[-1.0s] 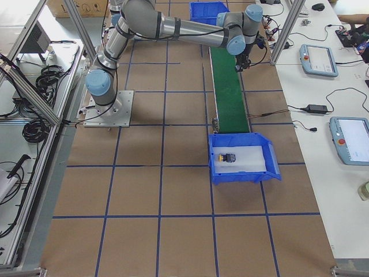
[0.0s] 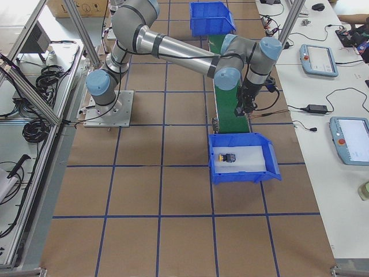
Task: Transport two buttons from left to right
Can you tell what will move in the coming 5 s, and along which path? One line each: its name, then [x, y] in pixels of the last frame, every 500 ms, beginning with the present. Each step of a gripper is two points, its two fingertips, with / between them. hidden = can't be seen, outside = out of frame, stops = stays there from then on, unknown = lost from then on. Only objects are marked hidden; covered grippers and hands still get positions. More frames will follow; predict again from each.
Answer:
red-capped push button: [242, 111] [243, 126] [244, 139] [248, 145] [252, 151] [253, 154] [252, 157] stops
robot's right gripper: [238, 113]/[241, 120] [236, 128]/[238, 135] [241, 136]/[243, 143] [247, 144]/[250, 152] [250, 148]/[253, 155] [249, 153]/[252, 160] [249, 155]/[251, 162] [248, 154]/[250, 161] [248, 151]/[251, 162] [249, 145]/[253, 157] [253, 114]/[259, 126]

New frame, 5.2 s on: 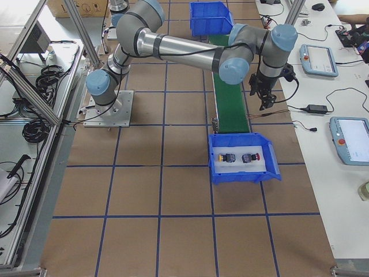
robot's right gripper: [253, 100]/[261, 113] [245, 62]/[255, 75] [232, 41]/[242, 52] [224, 30]/[229, 41] [210, 30]/[214, 43] [202, 36]/[205, 48] stops

